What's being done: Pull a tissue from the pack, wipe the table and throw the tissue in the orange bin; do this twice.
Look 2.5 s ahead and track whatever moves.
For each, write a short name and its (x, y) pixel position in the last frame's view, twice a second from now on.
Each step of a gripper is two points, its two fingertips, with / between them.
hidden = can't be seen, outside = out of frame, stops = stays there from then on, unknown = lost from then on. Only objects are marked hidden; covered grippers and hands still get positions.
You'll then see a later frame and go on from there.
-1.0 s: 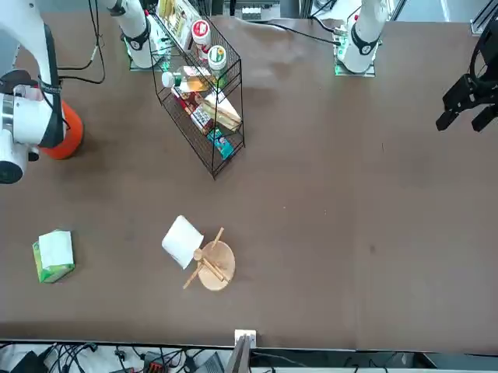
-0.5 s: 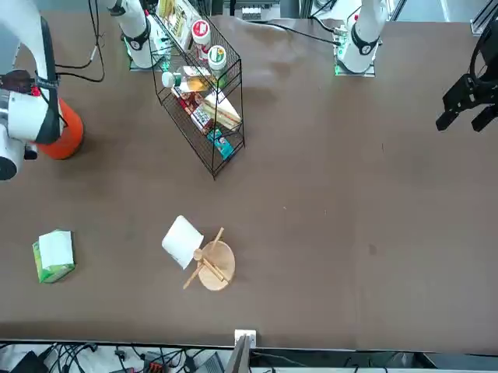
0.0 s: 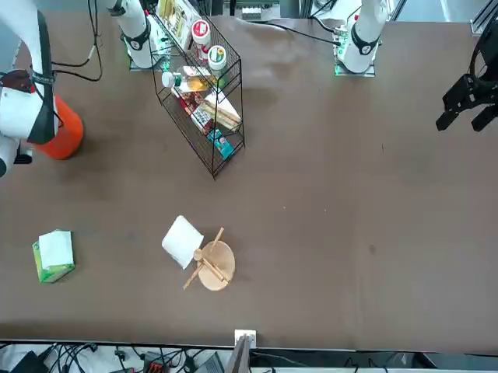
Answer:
left gripper: (38, 138)/(29, 160) (34, 137)/(15, 148) (37, 143)/(9, 148) (45, 150)/(12, 156) (65, 138)/(33, 144) (78, 119)/(44, 123)

